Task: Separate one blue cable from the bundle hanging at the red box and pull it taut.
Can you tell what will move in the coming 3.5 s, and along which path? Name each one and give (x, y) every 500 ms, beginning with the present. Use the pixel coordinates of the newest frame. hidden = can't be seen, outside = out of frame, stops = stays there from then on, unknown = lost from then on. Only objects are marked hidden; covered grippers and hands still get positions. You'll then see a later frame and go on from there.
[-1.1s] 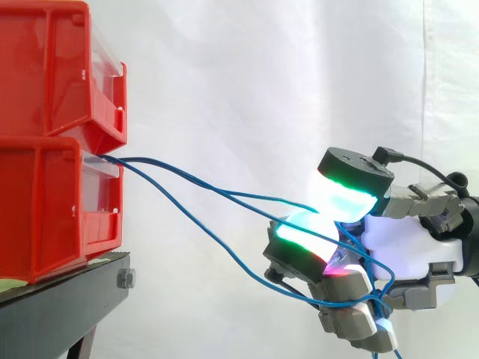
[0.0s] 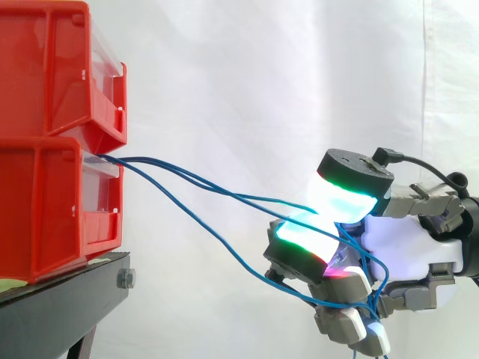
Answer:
blue cable: (249, 270) (246, 273) (243, 277) (241, 280) stops

